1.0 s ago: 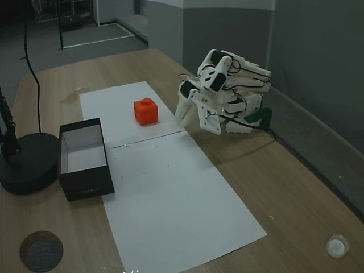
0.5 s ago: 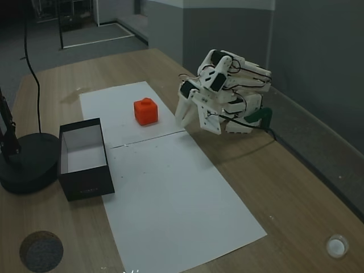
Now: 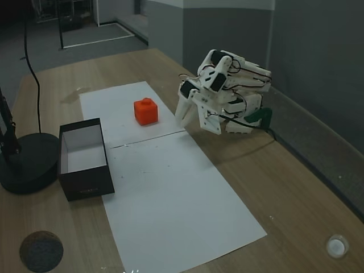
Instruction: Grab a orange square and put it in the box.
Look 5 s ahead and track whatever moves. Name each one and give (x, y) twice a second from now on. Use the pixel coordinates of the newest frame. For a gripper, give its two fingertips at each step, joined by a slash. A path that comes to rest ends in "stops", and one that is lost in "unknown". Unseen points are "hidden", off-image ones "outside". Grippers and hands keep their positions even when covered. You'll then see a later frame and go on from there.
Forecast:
orange cube: (146, 111) (146, 111) (146, 111) (146, 111) (146, 111) (146, 111) (147, 112) (125, 111) (91, 110) (73, 115) (81, 130)
white robot gripper: (177, 124)/(181, 127) (177, 124)/(181, 127) (141, 67)/(155, 87) (133, 80)/(154, 93) (126, 93)/(153, 98) (129, 100)/(154, 105) (136, 109)/(156, 111) (116, 108)/(134, 112) (83, 103)/(101, 111) (67, 106)/(86, 115) (72, 114)/(93, 122)

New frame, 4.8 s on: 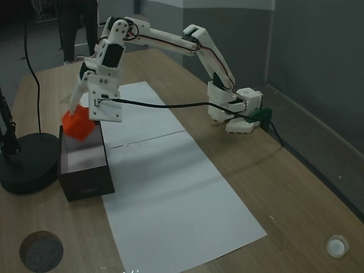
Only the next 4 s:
orange cube: (78, 123) (84, 141) (87, 156) stops
white robot gripper: (71, 115)/(92, 122) (72, 113)/(96, 120) (85, 84)/(105, 91) (119, 2)/(121, 7) outside (205, 5)/(204, 9) (185, 26)/(185, 31) (163, 88)/(166, 92) (167, 117)/(170, 120)

